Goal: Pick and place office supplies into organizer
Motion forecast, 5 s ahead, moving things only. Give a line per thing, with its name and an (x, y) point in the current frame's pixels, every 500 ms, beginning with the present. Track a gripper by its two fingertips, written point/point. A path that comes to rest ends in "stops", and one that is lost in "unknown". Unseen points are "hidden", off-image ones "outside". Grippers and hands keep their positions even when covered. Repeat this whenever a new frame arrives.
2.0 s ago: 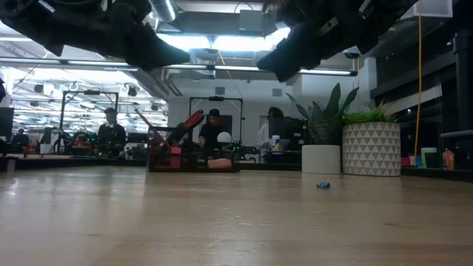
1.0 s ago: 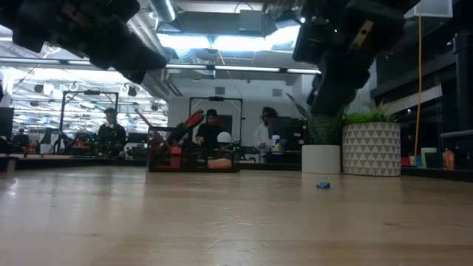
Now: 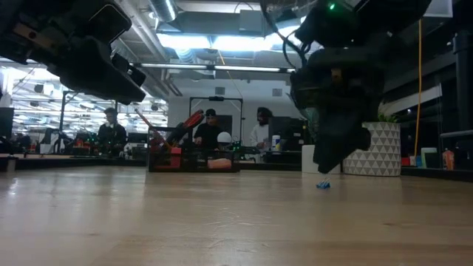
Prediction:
small blue binder clip: (323, 185) (323, 185) (323, 185) (323, 185) (321, 184) (306, 171) (259, 118) (224, 69) (214, 54) stops
robot's left gripper: (142, 97)/(142, 97) (143, 98)/(143, 97) (148, 98)/(147, 97) (148, 97)/(147, 97) (148, 98)/(147, 97) (148, 98)/(147, 97) (167, 82)/(166, 81) (180, 66)/(176, 65) (195, 66)/(193, 68) (217, 69)/(218, 75) (222, 59)/(223, 65)
robot's right gripper: (317, 161)/(321, 170) (333, 171)/(337, 179) (323, 180)/(329, 187) (319, 177)/(324, 185) (322, 181)/(323, 182) (315, 176)/(315, 176) (256, 115)/(256, 115) (228, 68)/(228, 68) (223, 57)/(223, 57) stops

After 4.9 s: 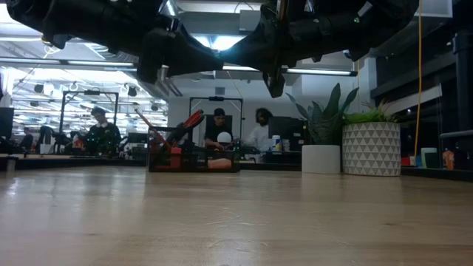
small blue binder clip: (215, 54) hidden hidden hidden hidden hidden (214, 59) (211, 65) (198, 83) (180, 106) (174, 120)
robot's left gripper: (222, 60)/(223, 65) (223, 57)/(223, 62) (224, 53)/(224, 59) (224, 55)/(224, 58) (224, 55)/(224, 58) (222, 56)/(223, 60) (221, 58)/(221, 61) (213, 53)/(214, 57) (194, 86)/(195, 88) (180, 111)/(182, 112) (171, 132)/(175, 133)
robot's right gripper: (222, 56)/(222, 56) (222, 54)/(222, 54) (222, 54)/(222, 54) (222, 54)/(222, 54) (222, 54)/(222, 54) (221, 50)/(222, 57) (225, 44)/(225, 62) (236, 82)/(236, 95) (237, 102)/(237, 102) (230, 116)/(230, 116) (229, 115)/(229, 115)

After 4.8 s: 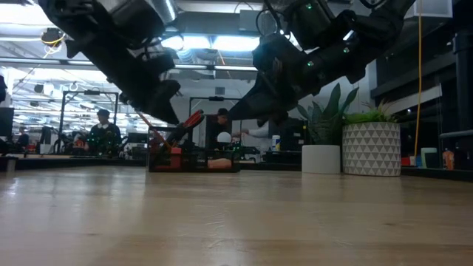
robot's left gripper: (174, 122)/(177, 123) (168, 142)/(171, 143) (166, 146)/(170, 146) (165, 145)/(169, 146) (164, 145)/(168, 146) (163, 145)/(170, 146) (190, 134)/(193, 133) (207, 62)/(207, 62) (168, 42)/(168, 42) (139, 41)/(139, 41) (133, 59)/(133, 59)
robot's right gripper: (229, 115)/(229, 115) (229, 114)/(229, 114) (229, 114)/(229, 114) (229, 114)/(229, 114) (229, 114)/(229, 114) (229, 114)/(229, 114) (229, 114)/(229, 114) (224, 103)/(224, 103) (228, 65)/(228, 65) (252, 31)/(252, 31) (280, 23)/(279, 23)

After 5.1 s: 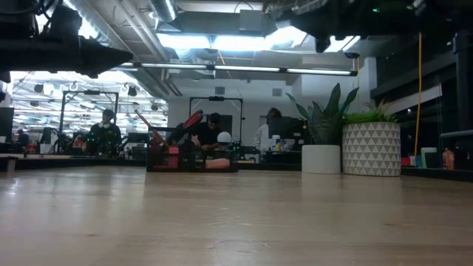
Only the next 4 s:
robot's right gripper: (289, 21)/(289, 21) (324, 37)/(324, 37) (350, 44)/(350, 44) (388, 36)/(388, 36) (388, 52)/(387, 53) (388, 46)/(387, 46) (408, 43)/(406, 44) (416, 42)/(413, 43) (416, 42)/(412, 43)

